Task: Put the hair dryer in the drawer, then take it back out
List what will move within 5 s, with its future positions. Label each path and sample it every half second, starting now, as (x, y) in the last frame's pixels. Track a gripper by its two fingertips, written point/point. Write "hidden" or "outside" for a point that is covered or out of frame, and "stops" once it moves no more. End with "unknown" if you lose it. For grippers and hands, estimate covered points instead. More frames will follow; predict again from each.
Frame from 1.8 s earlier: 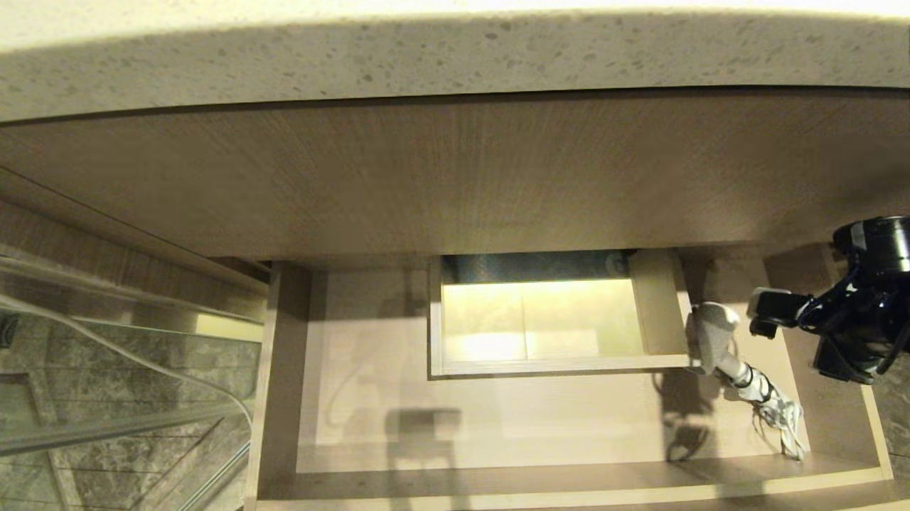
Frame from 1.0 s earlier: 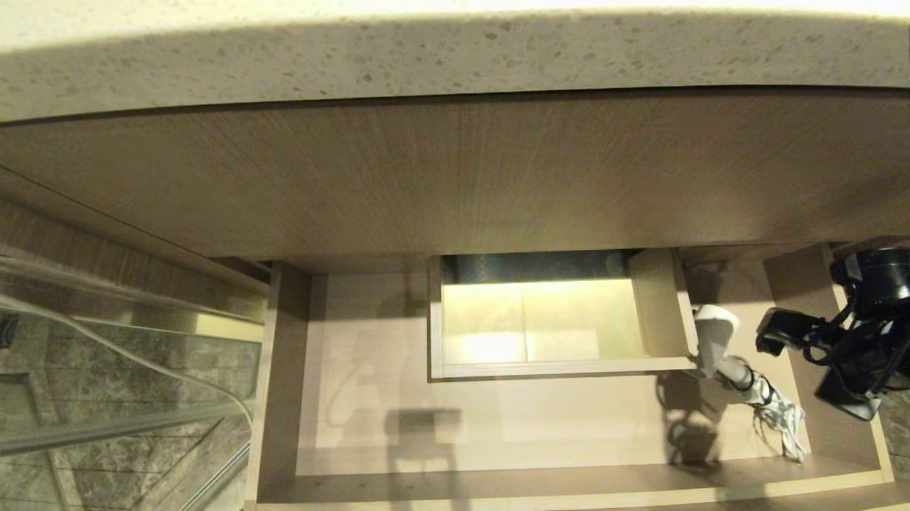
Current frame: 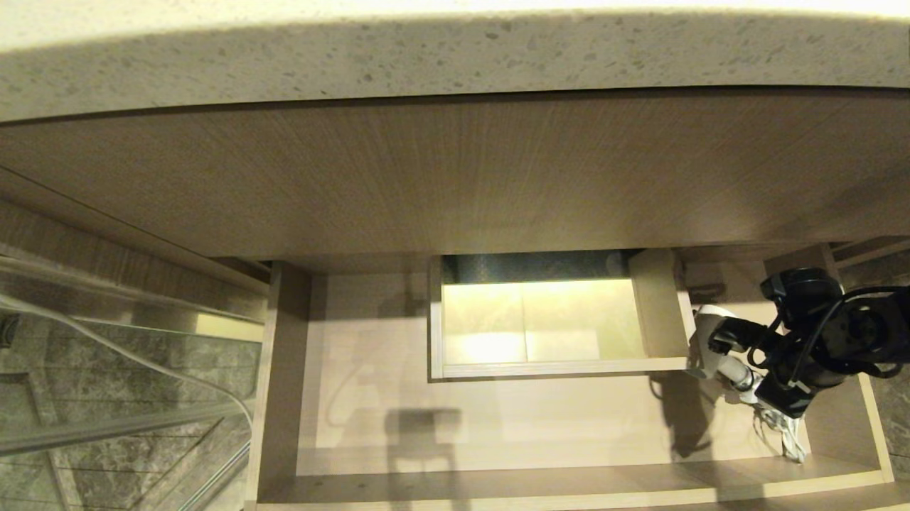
robot's right gripper: (766, 405)/(786, 372) (738, 398)/(763, 356) (744, 408)/(772, 362) (737, 409)/(765, 364) (727, 404)/(755, 360) (751, 426)/(777, 378) (752, 418)/(780, 370) (761, 404)/(790, 355) (762, 399)/(795, 352) (755, 412)/(792, 370) (744, 415)/(781, 374)

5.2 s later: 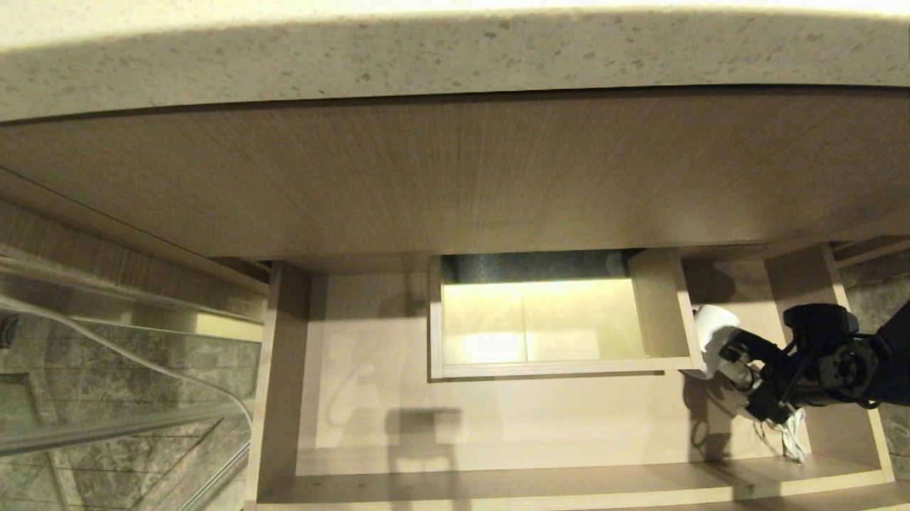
white hair dryer: (739, 372) (739, 372) (739, 372) (742, 371) (749, 368) (756, 365) (768, 363) (786, 361) (798, 359) (810, 356) (831, 374)
robot's right gripper: (739, 414)/(777, 374) (729, 415)/(767, 377) (724, 414)/(762, 377) (724, 410)/(754, 379) (731, 397)/(748, 380) (749, 382)/(764, 364) (762, 376)/(777, 357) (780, 381)/(794, 360) (790, 377)/(803, 355) (808, 368)/(820, 343) (841, 392)/(850, 363)

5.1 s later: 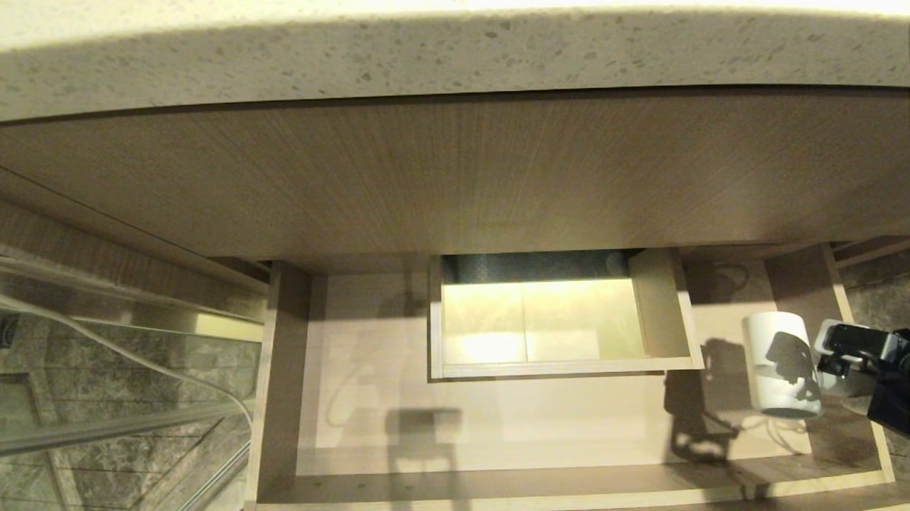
white hair dryer: (835, 379) (868, 392) (903, 361) hidden hidden hidden hidden hidden hidden hidden hidden
robot's right gripper: (846, 401)/(855, 371) (895, 422)/(900, 384) outside outside outside stops

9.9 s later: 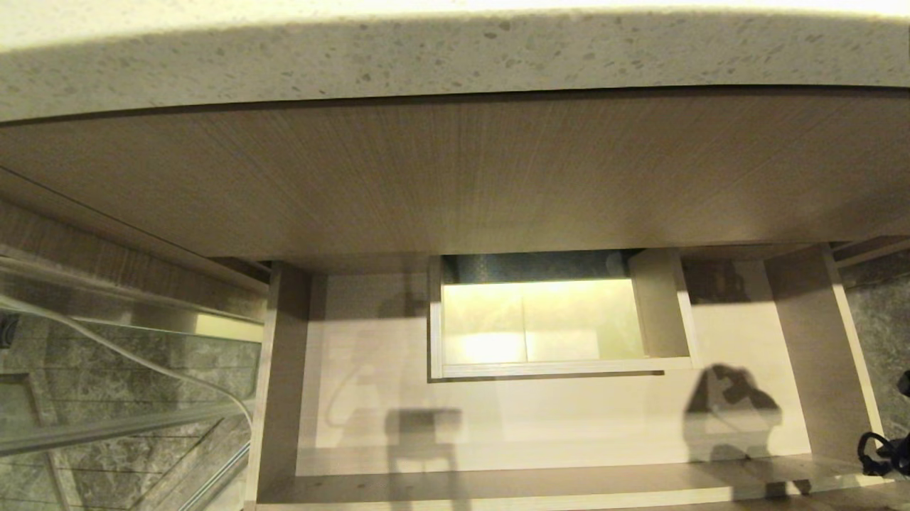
light wooden drawer: (563, 383) (563, 383) (563, 383) (563, 383) (563, 383) (561, 380) (560, 375) (558, 369) (557, 357) (556, 332) (555, 307)
robot's right gripper: outside outside outside outside outside outside (890, 510)/(891, 510) (883, 496)/(884, 495) (878, 483)/(880, 482) (867, 464)/(869, 463) (855, 421)/(857, 420)

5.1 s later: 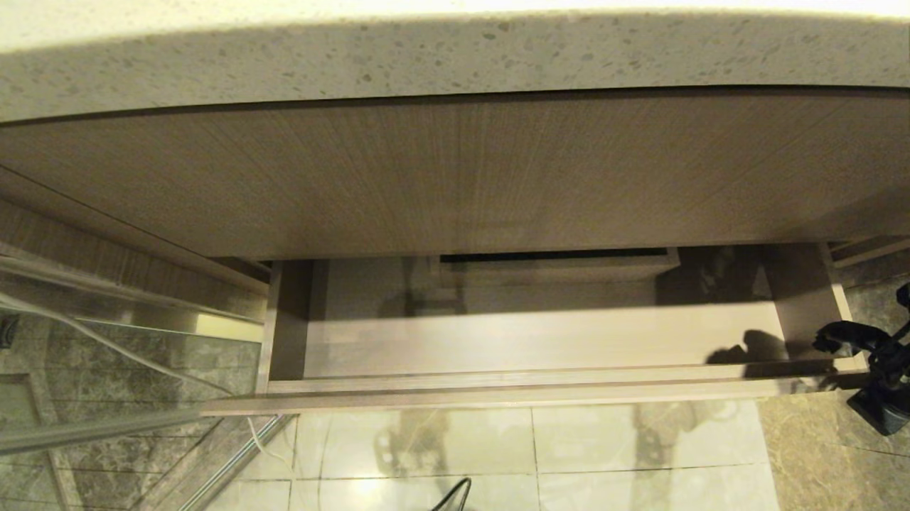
light wooden drawer: (555, 304) (553, 274) (552, 254) (552, 250) (552, 258) (553, 276) (555, 303) (559, 341) (561, 364) (563, 379) (563, 383)
robot's right gripper: (855, 415)/(856, 414) (851, 360)/(852, 359) (866, 331)/(867, 330) (895, 360)/(896, 358) (909, 331)/outside (902, 337)/(902, 335) (908, 341)/(909, 339) outside outside outside outside

